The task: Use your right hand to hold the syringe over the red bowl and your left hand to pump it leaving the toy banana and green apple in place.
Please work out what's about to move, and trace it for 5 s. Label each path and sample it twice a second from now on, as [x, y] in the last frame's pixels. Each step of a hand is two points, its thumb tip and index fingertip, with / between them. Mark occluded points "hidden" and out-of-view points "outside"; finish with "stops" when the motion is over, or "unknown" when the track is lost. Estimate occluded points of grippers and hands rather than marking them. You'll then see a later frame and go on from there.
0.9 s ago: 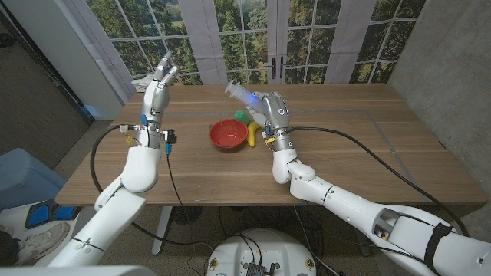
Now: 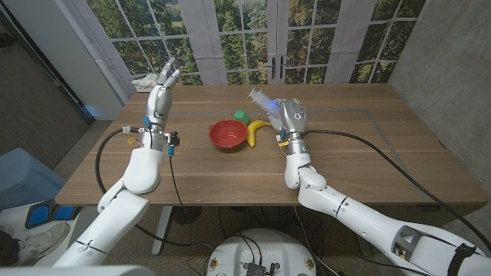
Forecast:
large clear plastic syringe: [269, 106] [281, 112] [290, 117] [297, 121] [305, 126] [308, 126] [312, 126] [313, 126] [313, 125] [310, 129] [306, 136]
left robot hand: [178, 71]/[173, 59] [177, 77]/[174, 66] [177, 80]/[175, 72] [178, 82]/[176, 75] [180, 84]/[178, 77] [181, 84]/[180, 77] [183, 84]/[181, 77] [184, 82]/[183, 76] [186, 81]/[184, 76] stops
right robot hand: [269, 114]/[276, 100] [280, 120]/[287, 107] [288, 125]/[295, 112] [296, 129]/[302, 117] [303, 133]/[310, 120] [307, 134]/[314, 121] [310, 134]/[318, 122] [307, 132]/[319, 120] [304, 127]/[319, 115] [305, 111]/[318, 106] [315, 98]/[320, 101]

